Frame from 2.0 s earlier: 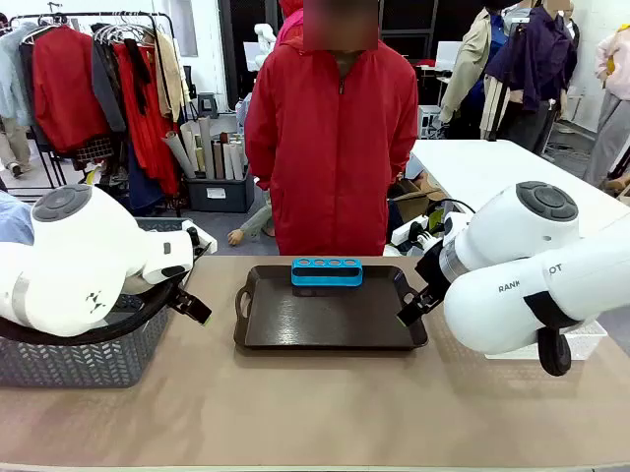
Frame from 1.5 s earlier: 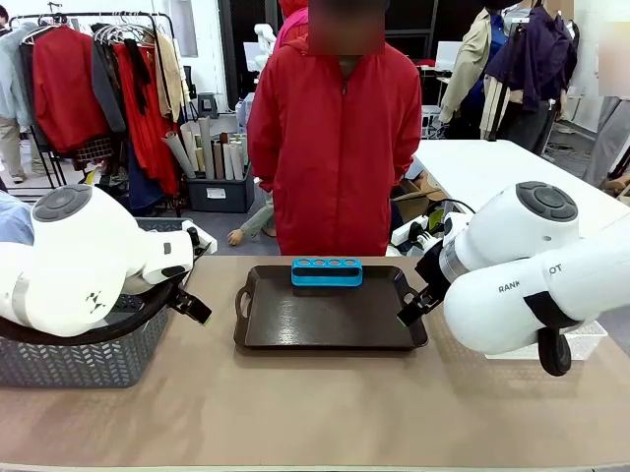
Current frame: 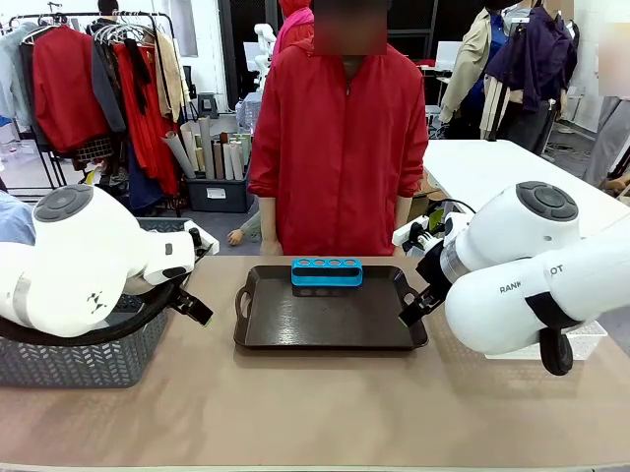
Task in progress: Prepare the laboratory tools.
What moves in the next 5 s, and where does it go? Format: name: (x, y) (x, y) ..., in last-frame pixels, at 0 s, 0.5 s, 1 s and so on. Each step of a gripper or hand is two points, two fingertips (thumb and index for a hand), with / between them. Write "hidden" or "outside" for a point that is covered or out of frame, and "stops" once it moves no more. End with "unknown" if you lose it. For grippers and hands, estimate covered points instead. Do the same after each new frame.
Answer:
robot's left gripper: (207, 323)/(177, 302) (224, 317)/(197, 292) (223, 315)/(197, 289) (224, 317)/(198, 291) (237, 311)/(215, 282) (227, 289)/(212, 255) (210, 275)/(200, 240) (216, 279)/(206, 244) (215, 285)/(206, 250) (203, 262)/(201, 241) (214, 183)/(207, 173)
robot's right gripper: (434, 300)/(404, 322) (453, 295)/(423, 324) (453, 298)/(424, 326) (453, 298)/(424, 327) (424, 299)/(396, 325) (421, 249)/(394, 271) (444, 228)/(418, 248) (438, 229)/(412, 250) (437, 230)/(411, 250) (422, 218)/(400, 230) (448, 161)/(432, 166)

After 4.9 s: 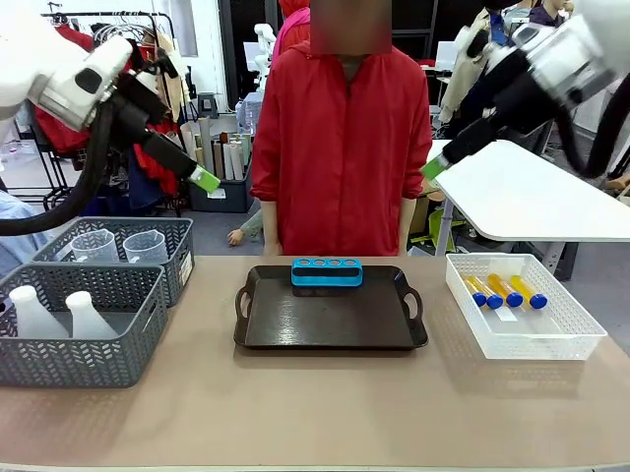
blue-capped test tube with orange liquid: (528, 292) (528, 292) (528, 292) (528, 292) (528, 292) (528, 292) (528, 295) (482, 240) (425, 170) (374, 97) (342, 37)
hand on the left: (282, 260)/(276, 272) (278, 260)/(272, 273) (274, 261)/(268, 273) (276, 261)/(270, 273) (279, 261)/(273, 273) (278, 258)/(272, 270) (277, 256)/(271, 269) (275, 257)/(269, 269) (272, 258)/(266, 271) (270, 260)/(264, 272) (269, 262)/(263, 275)
hand on the right: (396, 260)/(401, 272) (392, 260)/(397, 272) (388, 260)/(393, 272) (410, 250)/(418, 260) (439, 239)/(450, 244) (504, 259)/(523, 256) (513, 283)/(535, 289) (474, 231)/(491, 232) (423, 160)/(433, 152) (375, 84)/(386, 64) (346, 25)/(357, 10)
robot's left gripper: (215, 192)/(209, 182) (202, 170)/(195, 159) (195, 153)/(188, 138) (196, 142)/(188, 129) (198, 143)/(190, 130) (198, 143)/(190, 130) (191, 149)/(179, 138) (151, 195)/(125, 189) (109, 241)/(77, 231) (112, 241)/(79, 233) (105, 254)/(68, 248)
robot's right gripper: (438, 174)/(421, 180) (481, 126)/(466, 132) (493, 120)/(478, 126) (504, 125)/(493, 132) stops

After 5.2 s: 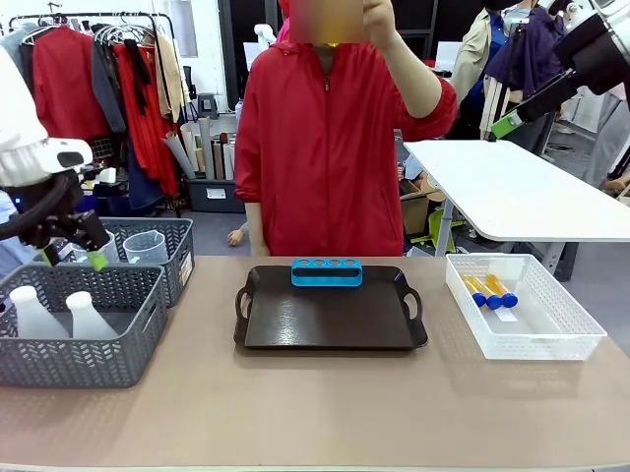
blue-capped test tube with orange liquid: (333, 18) (333, 7) (341, 93) (350, 179) (354, 239) (351, 260) stops
blue-capped test tube with orange liquid: (501, 291) (501, 291) (501, 291) (501, 291) (501, 291) (501, 291) (501, 291) (501, 292) (501, 292) (474, 258) (447, 225)
translucent white conical flask: (91, 323) (91, 323) (91, 323) (91, 323) (90, 323) (87, 322) (88, 310) (89, 275) (90, 239) (93, 215) (96, 191)
hand on the right: (340, 8)/(346, 0) (340, 3)/(345, 0) (343, 88)/(351, 84) (346, 173)/(357, 167) (346, 232)/(358, 225) (347, 247)/(356, 243) (372, 235)/(390, 238) (432, 260)/(449, 264) (492, 285)/(509, 290) (468, 247)/(483, 253) (443, 210)/(457, 215)
robot's left gripper: (98, 268)/(58, 264) (90, 294)/(44, 292) (97, 300)/(50, 299) (103, 305)/(57, 303) (95, 309)/(62, 306) (91, 311)/(72, 310) (89, 300)/(70, 298) (85, 267)/(65, 264) (92, 216)/(72, 212) (96, 208)/(77, 204) (101, 189)/(83, 183)

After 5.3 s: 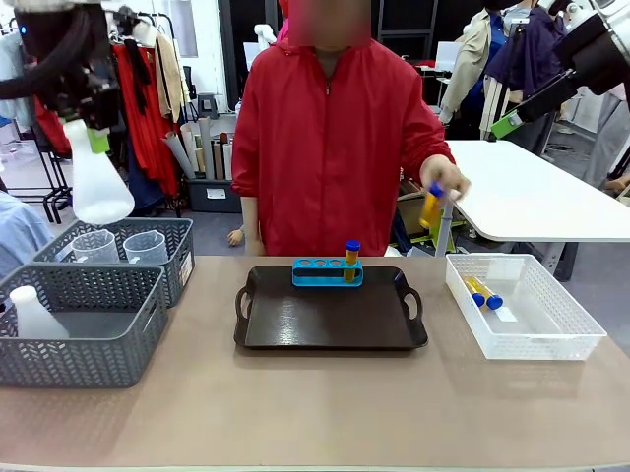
blue-capped test tube with orange liquid: (431, 205) (348, 113) hidden hidden hidden (331, 16) (321, 101) (323, 191) (330, 222) (335, 252) (335, 262)
translucent white conical flask: (98, 177) (117, 121) (129, 104) (141, 87) (189, 119) (235, 148) (256, 180) (271, 197) (257, 192) (227, 181) (223, 181)
hand on the right: (428, 187)/(442, 193) (342, 97)/(349, 84) outside outside outside (327, 2)/(335, 0) (314, 79)/(330, 65) (317, 178)/(321, 165) (327, 211)/(329, 201) (332, 237)/(331, 232) (332, 234)/(340, 238)
robot's left gripper: (100, 154)/(83, 147) (118, 98)/(103, 89) (141, 56)/(126, 48) (143, 58)/(128, 50) (193, 92)/(181, 83) (241, 125)/(230, 116) (262, 158)/(253, 149) (276, 177)/(268, 168) (263, 171)/(255, 163) (229, 158)/(219, 150) (226, 159)/(216, 151)

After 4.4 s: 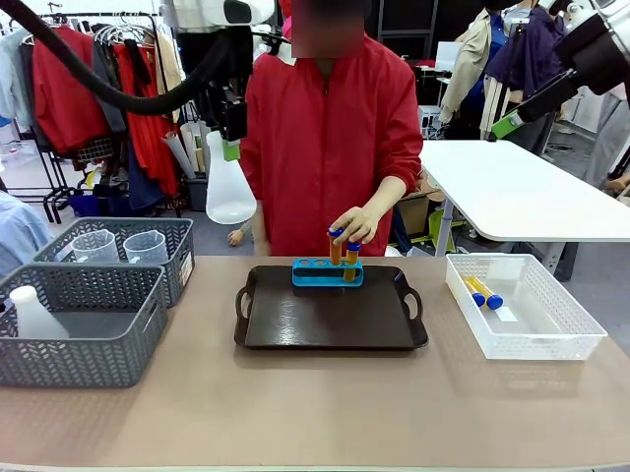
blue-capped test tube with orange liquid: (485, 292) (485, 292) (485, 292) (485, 292) (485, 292) (488, 288) (480, 253) hidden (326, 60) hidden hidden
translucent white conical flask: (228, 181) (222, 181) (224, 182) (266, 206) (307, 237) (324, 251) (333, 263) (347, 276) (353, 285) (354, 291) (354, 291)
hand on the right: (334, 237)/(330, 229) (326, 238)/(334, 242) (357, 216)/(367, 224) (389, 215)/(399, 222) (454, 264)/(472, 269) (486, 286)/(507, 291) (477, 249)/(496, 252) (408, 141)/(417, 136) (342, 64)/(347, 51) outside outside
robot's left gripper: (234, 159)/(224, 151) (225, 159)/(216, 150) (226, 159)/(217, 151) (271, 188)/(263, 178) (318, 220)/(312, 211) (330, 231)/(325, 222) (338, 248)/(333, 239) (356, 264)/(352, 255) (362, 272)/(359, 262) (363, 277)/(361, 268) (365, 278)/(360, 261)

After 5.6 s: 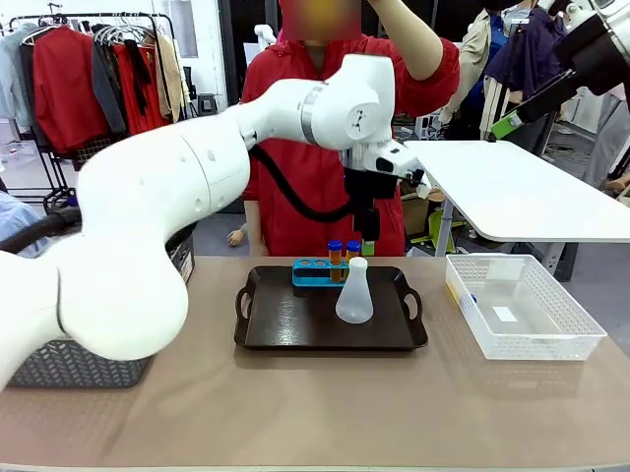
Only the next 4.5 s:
blue-capped test tube with orange liquid: hidden hidden (324, 136) (322, 178) (319, 250) (320, 255) (321, 261) stops
hand on the left: (269, 262)/(263, 274) (269, 262)/(263, 274) (269, 260)/(263, 273) (271, 259)/(265, 272) (273, 258)/(267, 270) (277, 258)/(271, 270) (281, 258)/(275, 270) (283, 260)/(277, 273) (283, 257)/(277, 269) (278, 253)/(272, 265)
hand on the right: outside outside (321, 117)/(327, 104) (320, 162)/(322, 153) (319, 237)/(314, 234) (344, 232)/(348, 234) (369, 227)/(381, 235) (395, 222)/(408, 230) (449, 263)/(465, 272) (464, 281)/(482, 298)
robot's left gripper: (368, 254)/(361, 233) (354, 226)/(341, 207) (319, 196)/(299, 177) (250, 217)/(225, 196) (255, 220)/(230, 199) (253, 218)/(228, 197) (200, 164)/(164, 155) (112, 149)/(63, 150) (96, 157)/(46, 161) (92, 165)/(41, 168)

